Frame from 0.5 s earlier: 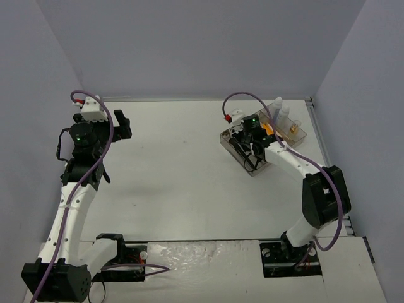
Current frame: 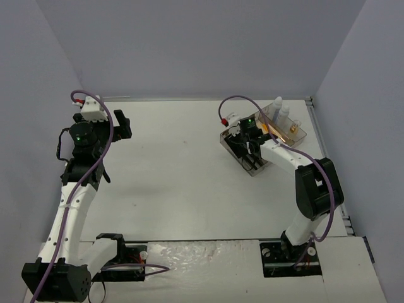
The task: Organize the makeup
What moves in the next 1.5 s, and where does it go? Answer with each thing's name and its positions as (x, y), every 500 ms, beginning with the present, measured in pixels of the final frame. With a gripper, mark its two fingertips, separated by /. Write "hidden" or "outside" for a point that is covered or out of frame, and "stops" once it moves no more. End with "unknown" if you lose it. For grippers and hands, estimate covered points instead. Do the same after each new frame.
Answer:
robot's left gripper: (102, 121)/(128, 119) (103, 122)/(129, 121) (99, 133)/(127, 132) (102, 160)/(129, 159)
robot's right gripper: (238, 150)/(249, 141) (252, 125)/(279, 117) (307, 144)/(340, 151) (311, 161)/(343, 170)

